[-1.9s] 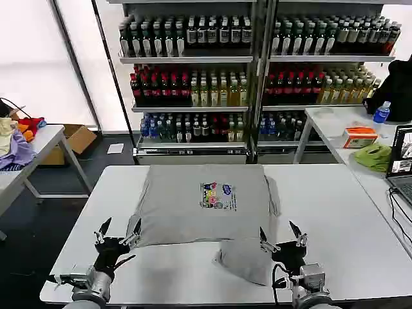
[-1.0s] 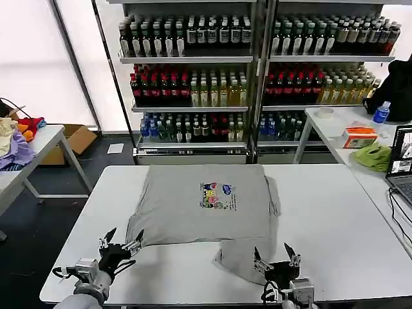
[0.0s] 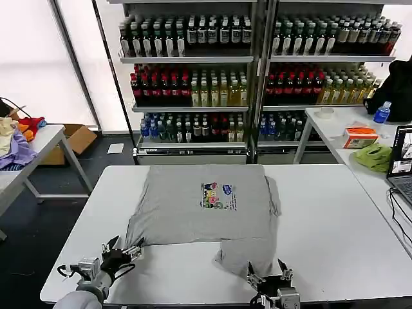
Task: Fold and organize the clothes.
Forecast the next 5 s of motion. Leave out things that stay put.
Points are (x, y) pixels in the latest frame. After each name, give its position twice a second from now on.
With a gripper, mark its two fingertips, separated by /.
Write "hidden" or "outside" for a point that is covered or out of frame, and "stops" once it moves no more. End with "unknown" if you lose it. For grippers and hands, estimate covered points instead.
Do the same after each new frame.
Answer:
gray printed T-shirt: (209, 210) (209, 210) (210, 209) (210, 209) (209, 201) (209, 194) (209, 190) (208, 188) stops
robot's left gripper: (123, 236)/(145, 237) (136, 241)/(137, 241) (141, 244)/(141, 244) (142, 232)/(143, 232) (144, 215)/(144, 215) (147, 202)/(147, 202) (151, 196)/(151, 196) (153, 186)/(153, 186) (143, 175)/(161, 178) (136, 172)/(155, 176) (131, 177)/(150, 180)
robot's right gripper: (249, 262)/(273, 259) (258, 266)/(258, 266) (260, 266)/(260, 266) (265, 244)/(265, 244) (273, 216)/(273, 216) (275, 190)/(275, 190) (269, 174)/(269, 174) (267, 171)/(267, 171) (259, 172)/(266, 171) (253, 171)/(272, 170) (254, 172)/(275, 172)

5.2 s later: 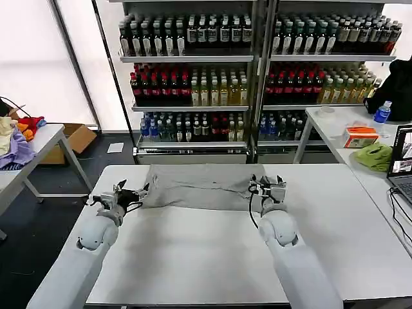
gray printed T-shirt: (208, 187) (208, 187) (208, 187) (208, 187) (208, 187) (208, 187) (208, 188) (207, 191) (207, 203) (205, 205) (203, 208)
robot's left gripper: (129, 181)/(149, 184) (135, 189)/(154, 192) (134, 192)/(154, 194) (135, 194)/(155, 196) (137, 195)/(156, 197) (146, 201)/(146, 201) (148, 206)/(148, 206) (142, 208)/(142, 208) (142, 229)/(142, 229) (141, 241)/(141, 241) (137, 243)/(138, 243)
robot's right gripper: (259, 177)/(279, 177) (261, 178)/(282, 179) (268, 189)/(290, 190) (268, 204)/(290, 204) (264, 203)/(285, 203) (273, 205)/(273, 205) (272, 205)/(272, 205) (279, 205)/(279, 205) (288, 227)/(288, 227) (275, 227)/(299, 226) (265, 218)/(287, 216)

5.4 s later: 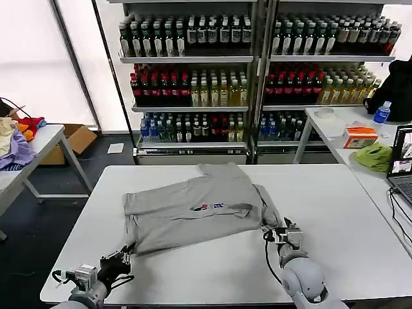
gray printed T-shirt: (201, 210) (201, 211) (203, 217) (210, 231) (215, 243) (216, 247) stops
robot's left gripper: (135, 243)/(136, 243) (134, 243)/(135, 243) (134, 245)/(134, 245) (132, 256)/(132, 256) (133, 276)/(133, 276) (125, 274)/(150, 281) (127, 264)/(152, 270) (125, 250)/(149, 255) (127, 228)/(149, 231) (129, 209)/(149, 211) (132, 206)/(151, 208)
robot's right gripper: (272, 217)/(272, 217) (271, 221)/(271, 221) (278, 226)/(278, 226) (291, 249)/(291, 249) (291, 271)/(301, 271) (285, 280)/(313, 278) (280, 274)/(306, 272) (277, 247)/(302, 244) (267, 206)/(289, 205) (255, 175)/(275, 174) (248, 172)/(267, 172)

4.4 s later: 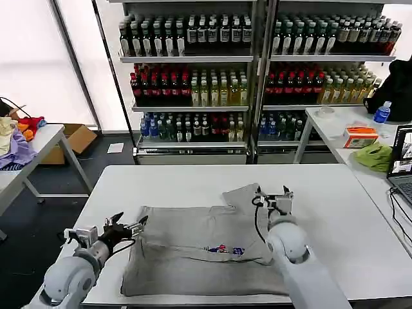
gray printed T-shirt: (217, 248) (217, 248) (217, 248) (217, 249) (217, 249) (217, 249) (216, 247) (216, 248) (216, 256) (218, 264) (219, 265)
robot's left gripper: (128, 211)/(148, 214) (131, 206)/(150, 208) (135, 206)/(154, 208) (140, 209)/(152, 211) (149, 216)/(149, 216) (152, 214)/(152, 214) (147, 204)/(147, 204) (146, 207)/(146, 207) (145, 223)/(145, 223) (147, 241)/(147, 241) (137, 246)/(158, 252)
robot's right gripper: (258, 179)/(278, 178) (249, 171)/(268, 171) (246, 177)/(265, 177) (249, 185)/(255, 185) (253, 190)/(253, 190) (252, 190)/(252, 190) (257, 178)/(257, 178) (261, 186)/(261, 186) (281, 209)/(281, 209) (286, 231)/(286, 231) (285, 243)/(285, 243)

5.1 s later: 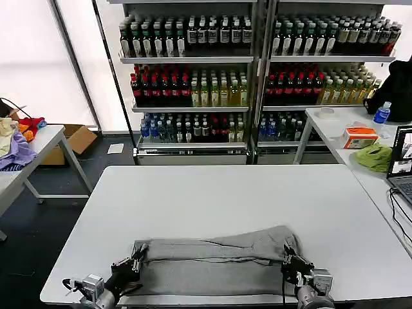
gray printed T-shirt: (219, 265) (219, 265) (221, 267) (221, 267) (221, 267) (198, 263) (161, 258) (123, 253) (115, 252) (128, 254) (135, 255)
robot's left gripper: (137, 247)/(158, 252) (137, 244)/(158, 249) (131, 239)/(153, 243) (135, 245)/(157, 247) (145, 253)/(145, 253) (147, 256)/(147, 256) (111, 242)/(111, 242) (26, 217)/(26, 217) (83, 225)/(83, 225) (125, 234)/(125, 234) (147, 235)/(147, 235)
robot's right gripper: (283, 244)/(286, 244) (288, 253)/(288, 253) (286, 243)/(312, 243) (290, 223)/(317, 224) (287, 218)/(314, 219) (288, 218)/(315, 218) (287, 213)/(314, 214) (283, 211)/(309, 212) (287, 214)/(314, 216) (289, 215)/(316, 217) (289, 217)/(316, 219)

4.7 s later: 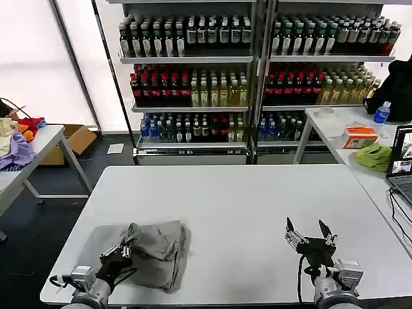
gray printed T-shirt: (133, 255) (137, 255) (141, 255) (143, 256) (143, 256) (143, 256) (143, 256) (143, 256) (143, 256) (143, 255) (117, 249)
robot's left gripper: (135, 236)/(135, 236) (154, 232)/(154, 232) (170, 234)/(170, 234) (166, 239)/(188, 243) (179, 245)/(200, 247) (142, 219)/(162, 218) (96, 225)/(119, 223) (96, 237)/(119, 236) (107, 244)/(123, 243) (121, 247)/(121, 247) (102, 242)/(102, 242)
robot's right gripper: (289, 215)/(316, 217) (289, 218)/(316, 220) (288, 221)/(315, 223) (285, 222)/(313, 224) (282, 222)/(309, 223) (274, 220)/(300, 220) (271, 220)/(297, 220) stops

